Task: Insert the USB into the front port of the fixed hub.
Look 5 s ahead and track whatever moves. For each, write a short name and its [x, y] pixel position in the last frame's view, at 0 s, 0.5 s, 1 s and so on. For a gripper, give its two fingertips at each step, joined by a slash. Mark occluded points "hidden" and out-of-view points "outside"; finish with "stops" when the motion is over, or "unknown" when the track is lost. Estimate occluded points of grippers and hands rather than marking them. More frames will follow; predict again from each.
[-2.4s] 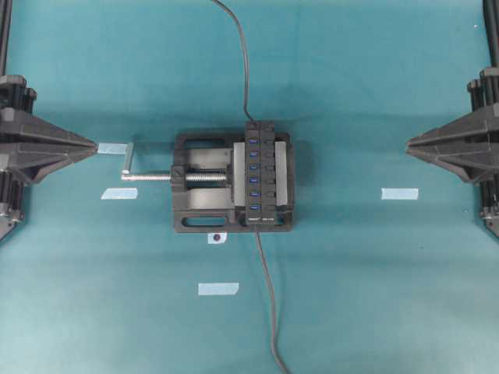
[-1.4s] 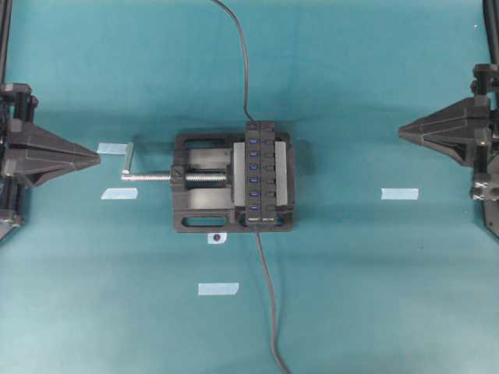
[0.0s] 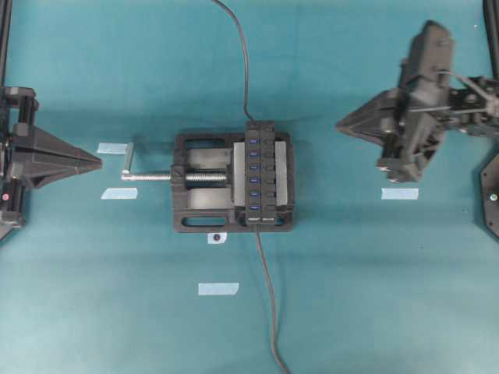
robot's left gripper: [90, 154]/[89, 157] [91, 156]/[90, 158] [91, 156]/[90, 159] [88, 156]/[87, 158] [85, 156]/[84, 158] [85, 158]/[85, 160] [85, 158]/[84, 160] [84, 158]/[84, 160] [84, 157]/[84, 160] [83, 157]/[83, 160] [79, 157]/[78, 159]
robot's right gripper: [339, 124]/[339, 124] [306, 120]/[306, 120] [285, 120]/[285, 120] [267, 121]/[267, 121] [265, 120]/[265, 118] [256, 142]/[265, 93] [250, 139]/[258, 95] [248, 141]/[255, 99] [248, 140]/[255, 99] [250, 126]/[251, 117] [250, 124]/[251, 119]

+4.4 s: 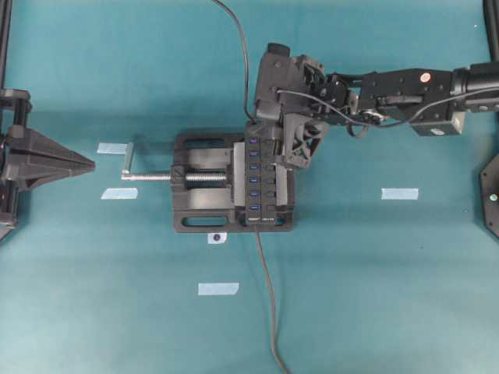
black USB plug: [253, 125] [252, 125] [254, 125] [256, 125] [258, 139] [259, 153] [259, 167] [258, 180] [253, 190] [253, 199] [254, 204]
robot's right gripper: [250, 129]/[253, 112] [250, 124]/[251, 119] [250, 127]/[251, 121] [253, 125]/[254, 119] [257, 136]/[258, 130] [258, 155]/[259, 149] [257, 167]/[257, 161] [256, 182]/[256, 176] [248, 192]/[248, 186] [248, 198]/[248, 193] [249, 203]/[250, 197]

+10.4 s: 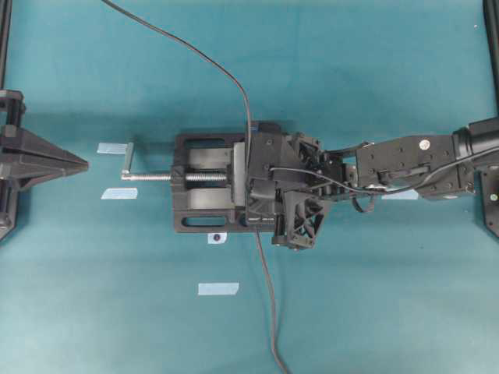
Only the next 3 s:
robot's right gripper: [257, 209]/[257, 204] [257, 209]/[257, 204] [256, 209]/[257, 204] [254, 214]/[256, 201] [254, 228]/[258, 191] [254, 226]/[258, 188] [254, 221]/[258, 182]

